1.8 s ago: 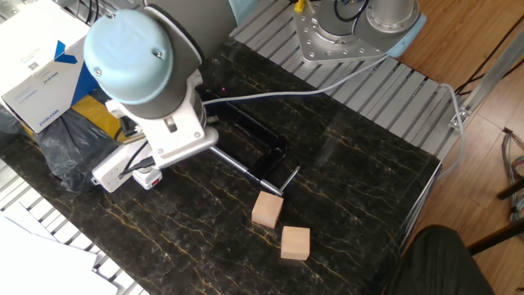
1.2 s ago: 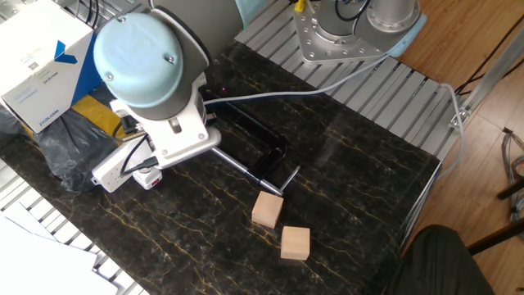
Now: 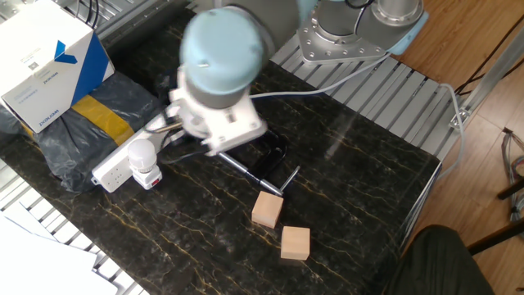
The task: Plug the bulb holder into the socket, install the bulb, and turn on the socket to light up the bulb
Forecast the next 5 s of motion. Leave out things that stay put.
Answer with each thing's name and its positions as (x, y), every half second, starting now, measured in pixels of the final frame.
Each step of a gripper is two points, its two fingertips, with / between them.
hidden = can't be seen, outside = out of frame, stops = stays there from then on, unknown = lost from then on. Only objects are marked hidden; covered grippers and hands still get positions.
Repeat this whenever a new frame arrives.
gripper: (200, 137)/(199, 137) (201, 135)/(201, 135) (202, 135)/(202, 135) (201, 135)/(201, 135) (192, 132)/(192, 132) (187, 132)/(187, 132) (184, 132)/(184, 132) (184, 132)/(184, 132) (184, 130)/(184, 130) (184, 128)/(184, 128) (189, 132)/(189, 132)

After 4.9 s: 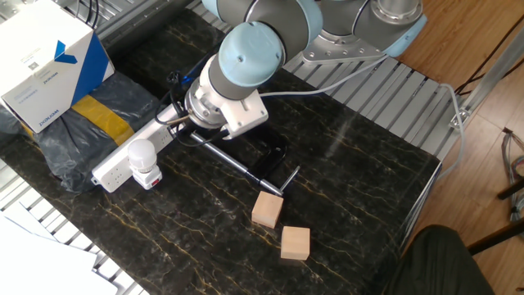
gripper: (189, 131)/(188, 131) (186, 132)/(185, 133) (185, 130)/(185, 131) (184, 129)/(184, 129) (184, 128)/(184, 129) (186, 131)/(185, 131) (183, 131)/(182, 131) (180, 130)/(180, 130) (178, 128)/(178, 128) (176, 124)/(176, 124) (174, 121)/(174, 121)

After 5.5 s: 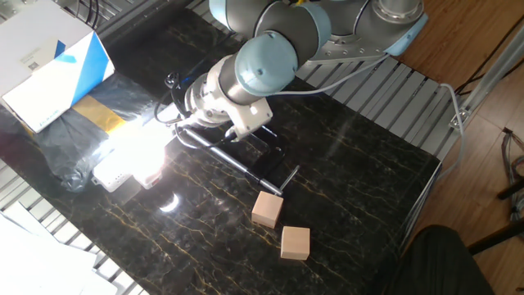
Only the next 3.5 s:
gripper: (178, 121)/(177, 122) (189, 126)/(188, 126) (209, 117)/(209, 117) (197, 104)/(196, 104) (183, 107)/(183, 107) (172, 113)/(172, 113) (173, 97)/(173, 96) (177, 85)/(176, 84)

